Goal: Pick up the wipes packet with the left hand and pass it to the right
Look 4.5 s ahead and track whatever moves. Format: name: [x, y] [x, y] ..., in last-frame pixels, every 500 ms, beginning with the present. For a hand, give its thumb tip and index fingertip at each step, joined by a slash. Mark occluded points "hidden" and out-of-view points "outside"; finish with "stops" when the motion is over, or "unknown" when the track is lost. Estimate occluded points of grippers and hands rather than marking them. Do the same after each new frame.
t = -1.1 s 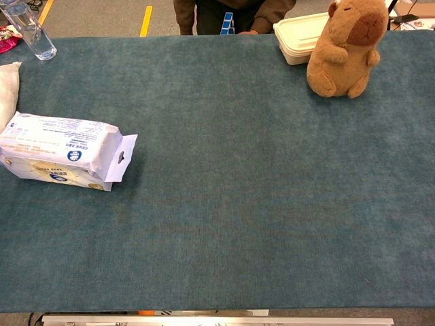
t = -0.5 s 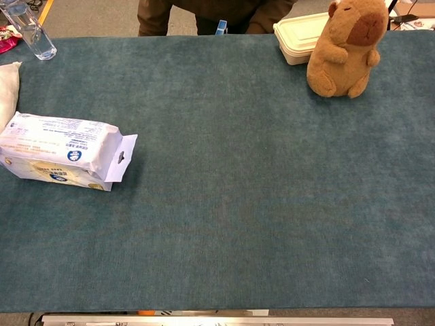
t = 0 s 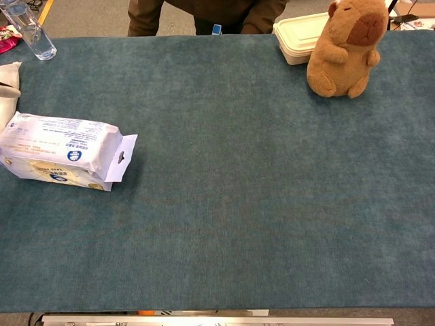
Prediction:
lavender wipes packet: [64, 151] [64, 151] [65, 153] [75, 157] [105, 143] [138, 128] [165, 115] [170, 114] [171, 112] [182, 101]
blue and white puzzle cube: [217, 35] [224, 27] [233, 11] [243, 13] [244, 14] stops
left robot hand: [0, 147]/[21, 94] [3, 154]/[41, 100] [21, 162]/[54, 108] [37, 167]/[61, 128] [62, 158]/[85, 112] [91, 147]/[111, 97] [116, 137]/[133, 85] [125, 133]/[140, 80] [114, 135]/[139, 73] [79, 115]/[99, 50]
right robot hand: outside outside outside outside [409, 94]/[418, 0] [330, 111]/[309, 1] [255, 137]/[215, 28] [218, 140]/[182, 52] [214, 133]/[183, 63] [227, 124]/[200, 54]
human hand on the left: outside outside [215, 7]/[218, 18] [226, 21]/[231, 30] [228, 23]/[233, 31] stops
human hand on the right: outside outside [220, 7]/[224, 24] [226, 16]/[229, 29] [228, 18]/[231, 30] stops

